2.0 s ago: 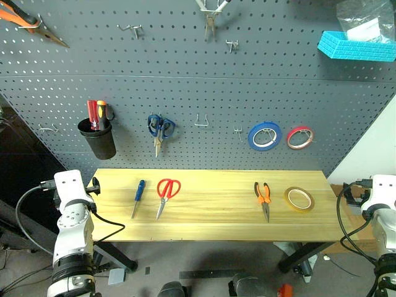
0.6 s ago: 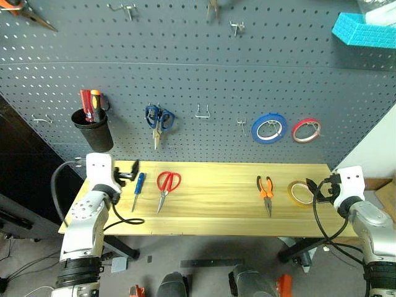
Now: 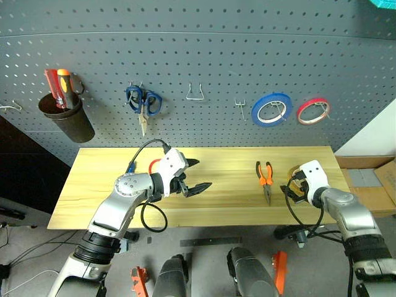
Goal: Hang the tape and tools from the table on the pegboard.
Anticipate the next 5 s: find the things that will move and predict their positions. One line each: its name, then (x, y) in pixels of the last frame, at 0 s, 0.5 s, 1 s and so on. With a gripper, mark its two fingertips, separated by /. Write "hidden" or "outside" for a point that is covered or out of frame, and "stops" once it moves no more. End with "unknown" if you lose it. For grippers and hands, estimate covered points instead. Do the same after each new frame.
yellow tape roll: (301, 178) (303, 176) (302, 176) (299, 172) (283, 153) (250, 124) (249, 114) (240, 114) (239, 113) (244, 112) (243, 111)
left gripper: (200, 161)/(212, 183) (206, 165)/(217, 189) (210, 163)/(220, 189) (204, 163)/(215, 188) (191, 152)/(206, 175) (184, 134)/(202, 155) (183, 135)/(202, 155) (185, 140)/(200, 161) (185, 148)/(198, 170) (185, 150)/(198, 172) (184, 151)/(197, 173)
right gripper: (282, 187)/(307, 176) (291, 183)/(312, 176) (288, 182)/(303, 176) (288, 178)/(297, 173) (274, 166)/(281, 159) (237, 145)/(242, 137) (240, 143)/(251, 130) (244, 158)/(271, 145) (255, 164)/(285, 163) (258, 167)/(279, 167) (261, 170)/(275, 171)

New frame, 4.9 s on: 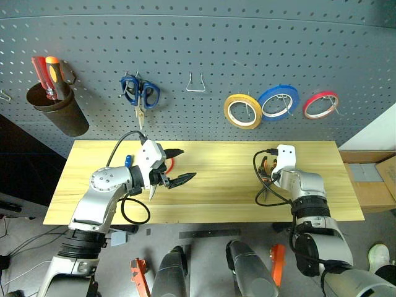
yellow tape roll: (243, 111) (245, 111) (245, 111) hidden hidden (250, 114) stops
orange and black pliers: (267, 176) (267, 176) (264, 170) (239, 129) (214, 89) (200, 66) (194, 54) (194, 50) (205, 62) (211, 77) (210, 81)
blue screwdriver: (126, 174) (126, 174) (124, 174) (126, 175) (127, 175) (131, 174) (133, 173) stops
left gripper: (184, 151)/(197, 173) (184, 152)/(197, 173) (174, 152)/(189, 171) (152, 141)/(172, 157) (130, 129)/(156, 143) (130, 124)/(155, 139) (141, 119)/(163, 137) (149, 117)/(169, 135) (149, 117)/(170, 135) (151, 117)/(172, 136) (144, 138)/(169, 151)
right gripper: (260, 170)/(275, 170) (262, 174)/(272, 174) (259, 173)/(268, 172) (233, 135)/(245, 133) (207, 98)/(221, 95) (192, 76)/(207, 72) (187, 65)/(203, 60) (187, 61)/(206, 51) (198, 70)/(217, 61) (194, 81)/(224, 71) (198, 115)/(225, 102)

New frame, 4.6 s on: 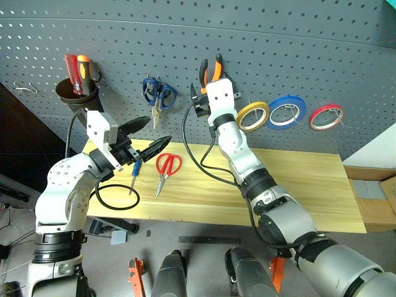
red scissors: (166, 171) (166, 171) (166, 171) (167, 171) (166, 171) (164, 163) (151, 133) (149, 115) (152, 113) (157, 105) (158, 104)
left gripper: (151, 118)/(172, 136) (142, 143)/(168, 155) (134, 168)/(164, 174) (141, 174)/(165, 177) (152, 177)/(165, 178) (156, 170)/(164, 171) (140, 140)/(152, 146) (137, 123)/(152, 131) (140, 119)/(158, 131) (126, 135)/(155, 147) (111, 163)/(144, 166)
right gripper: (192, 84)/(225, 72) (199, 123)/(225, 109) (207, 162)/(226, 146) (205, 175)/(223, 157) (203, 178)/(221, 159) (206, 174)/(224, 152) (210, 159)/(227, 133) (208, 154)/(225, 125) (203, 152)/(222, 122) (197, 157)/(216, 129) (186, 163)/(205, 138)

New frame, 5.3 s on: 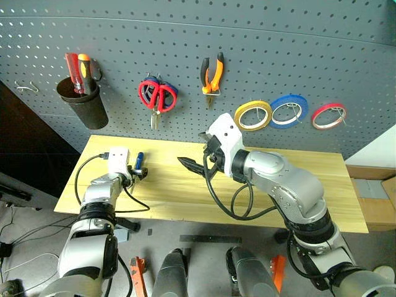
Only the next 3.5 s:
blue screwdriver: (137, 171) (133, 171) (114, 132) (85, 76) (56, 37) (58, 53) (61, 60) hidden
left gripper: (116, 168)/(147, 169) (128, 167)/(136, 167) (108, 129)/(119, 129) (76, 68)/(90, 70) (47, 27)/(62, 29) (49, 48)/(64, 49) (34, 35)/(68, 38) (15, 0)/(79, 6)
right gripper: (177, 158)/(199, 134) (171, 152)/(194, 129) (172, 160)/(190, 130) (172, 165)/(187, 130) (167, 150)/(184, 116) (163, 134)/(183, 100) (164, 124)/(185, 92) (171, 122)/(192, 90)

